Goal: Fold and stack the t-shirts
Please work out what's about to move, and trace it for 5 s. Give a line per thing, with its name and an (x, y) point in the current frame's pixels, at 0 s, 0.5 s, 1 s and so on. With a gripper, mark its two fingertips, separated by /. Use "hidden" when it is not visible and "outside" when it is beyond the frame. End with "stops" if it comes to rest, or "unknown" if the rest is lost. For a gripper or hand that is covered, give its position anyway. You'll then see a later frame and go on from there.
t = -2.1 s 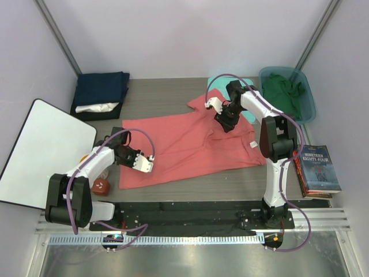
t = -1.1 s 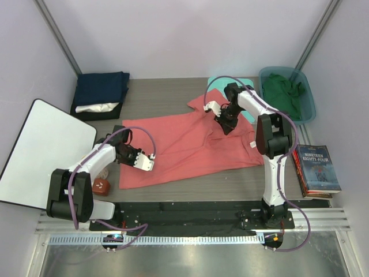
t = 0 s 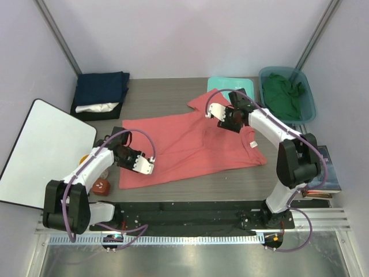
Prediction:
coral red t-shirt: (193, 143) (193, 143) (193, 143) (193, 143) (193, 143) (195, 145) (199, 149) (202, 152) stops
robot's left gripper: (134, 158)/(131, 164) (135, 162)/(131, 169) (134, 174)/(129, 181) (134, 189)/(127, 199) (133, 190)/(132, 191) (131, 191)/(131, 191) (127, 197)/(127, 197) (141, 152)/(135, 168) (149, 112)/(149, 129) (148, 105)/(152, 121) (147, 106)/(151, 122)
robot's right gripper: (231, 129)/(233, 120) (243, 161)/(243, 153) (250, 171)/(249, 160) (248, 167)/(247, 157) (246, 160)/(245, 152) (248, 163)/(248, 163) (257, 184)/(254, 177) (247, 160)/(248, 149) (240, 107)/(247, 103) (235, 100)/(242, 98) (235, 103)/(239, 102)

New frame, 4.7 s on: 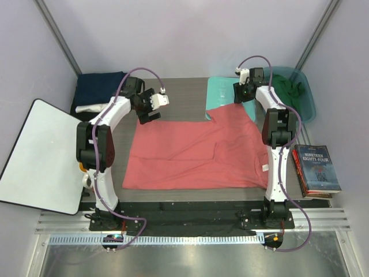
coral red t-shirt: (202, 152) (202, 152) (202, 152) (202, 152) (201, 150) (198, 152) (197, 156) (196, 163) (196, 165) stops
robot's left gripper: (147, 105)/(151, 121) (147, 109)/(150, 124) (143, 105)/(146, 119) (143, 116)/(143, 125) (143, 122)/(143, 122) (136, 121)/(136, 121) (132, 128)/(132, 128) (126, 137)/(126, 137) (126, 145)/(126, 145) (126, 147)/(126, 147) (124, 156)/(124, 157)
robot's right gripper: (235, 102)/(241, 100) (236, 103)/(238, 102) (238, 105)/(238, 105) (239, 101)/(239, 101) (236, 95)/(236, 95) (239, 107)/(239, 107) (241, 120)/(241, 120) (247, 142)/(247, 142) (260, 139)/(260, 139) (271, 146)/(271, 146) (262, 161)/(262, 161)

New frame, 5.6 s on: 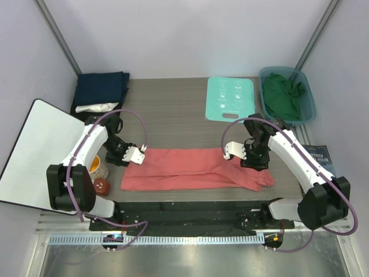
coral red t-shirt: (197, 168) (197, 168) (197, 168) (197, 168) (197, 168) (197, 168) (198, 168) (199, 160) (200, 145) (198, 138) (198, 138)
robot's left gripper: (124, 158)/(120, 166) (131, 144)/(128, 152) (135, 142)/(132, 150) (137, 151)/(133, 158) (137, 150)/(134, 156) (139, 145)/(135, 154) (138, 149)/(138, 149) (138, 148)/(138, 148) (139, 127)/(139, 127) (138, 112)/(139, 125) (140, 113)/(141, 127)
robot's right gripper: (258, 170)/(257, 163) (255, 157)/(256, 150) (252, 144)/(253, 138) (251, 147)/(252, 141) (251, 147)/(252, 141) (250, 146)/(251, 139) (251, 144)/(251, 144) (251, 138)/(251, 138) (248, 120)/(248, 120) (241, 120)/(243, 113) (228, 132)/(230, 127)

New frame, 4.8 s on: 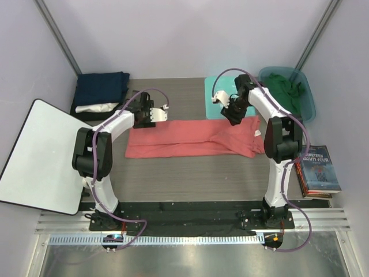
robot's left gripper: (139, 108)/(140, 122) (140, 118)/(140, 132) (140, 118)/(140, 132) (140, 118)/(140, 132) (140, 118)/(140, 132) (140, 119)/(141, 132) (141, 119)/(141, 132) (142, 119)/(143, 132) (143, 118)/(143, 131) (145, 118)/(142, 130) (151, 131)/(145, 143)
robot's right gripper: (232, 125)/(234, 119) (223, 136)/(224, 131) (220, 137)/(221, 132) (220, 134)/(221, 128) (221, 135)/(222, 131) (222, 136)/(222, 136) (221, 141)/(221, 141) (219, 155)/(219, 150) (238, 128)/(241, 124) (242, 133)/(245, 130) (240, 124)/(243, 121)

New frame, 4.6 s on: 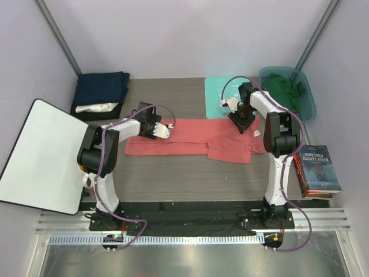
coral red t-shirt: (199, 138) (200, 140) (199, 139) (199, 135) (198, 132) (198, 132) (198, 132) (199, 132) (201, 134) (208, 140) (208, 140)
robot's left gripper: (145, 118)/(142, 130) (154, 135)/(146, 146) (171, 151)/(162, 161) (177, 157)/(167, 168) (176, 158)/(167, 170) (165, 137)/(164, 147) (127, 127)/(127, 127) (123, 126)/(123, 126) (127, 126)/(127, 126) (133, 133)/(133, 133) (135, 134)/(135, 134)
robot's right gripper: (241, 133)/(245, 130) (239, 123)/(243, 120) (230, 111)/(233, 107) (219, 95)/(223, 90) (209, 89)/(216, 82) (219, 72)/(222, 70) (190, 129)/(190, 129) (177, 153)/(177, 153) (184, 161)/(184, 161) (199, 170)/(199, 169) (198, 101)/(198, 101)

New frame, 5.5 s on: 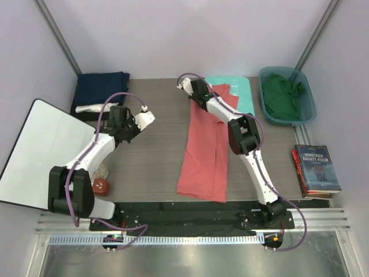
coral red t-shirt: (208, 140) (207, 137) (205, 133) (204, 132) (204, 132) (204, 132) (204, 132) (204, 132) (204, 132) (204, 131) (204, 128)
robot's left gripper: (135, 132)/(135, 132) (135, 129)/(135, 129) (137, 128)/(137, 128) (149, 119)/(154, 139) (174, 163)/(165, 178) (183, 174)/(171, 189) (185, 173)/(173, 188) (186, 173)/(175, 186) (187, 176)/(181, 184) (185, 182)/(185, 182) (181, 170)/(181, 170)
robot's right gripper: (204, 98)/(204, 98) (199, 96)/(199, 96) (194, 90)/(194, 90) (208, 97)/(218, 81) (231, 172)/(229, 154) (234, 185)/(229, 167) (230, 191)/(223, 175) (222, 187)/(215, 174) (223, 188)/(218, 179) (222, 185)/(222, 185) (220, 178)/(220, 178)

